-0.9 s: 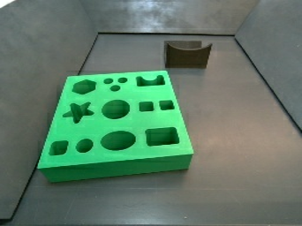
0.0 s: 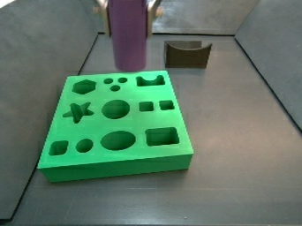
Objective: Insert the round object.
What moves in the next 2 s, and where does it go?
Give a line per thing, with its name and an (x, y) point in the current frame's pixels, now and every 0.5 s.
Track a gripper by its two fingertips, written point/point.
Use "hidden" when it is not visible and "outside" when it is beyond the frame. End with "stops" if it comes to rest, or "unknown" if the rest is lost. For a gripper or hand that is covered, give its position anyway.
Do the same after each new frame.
purple cylinder: (129, 31) (121, 67) (117, 78) (114, 83) (111, 87)
robot gripper: (109, 36)/(149, 36) (104, 72)/(138, 72) (101, 84)/(134, 85) (98, 91)/(131, 91) (96, 97)/(128, 98)

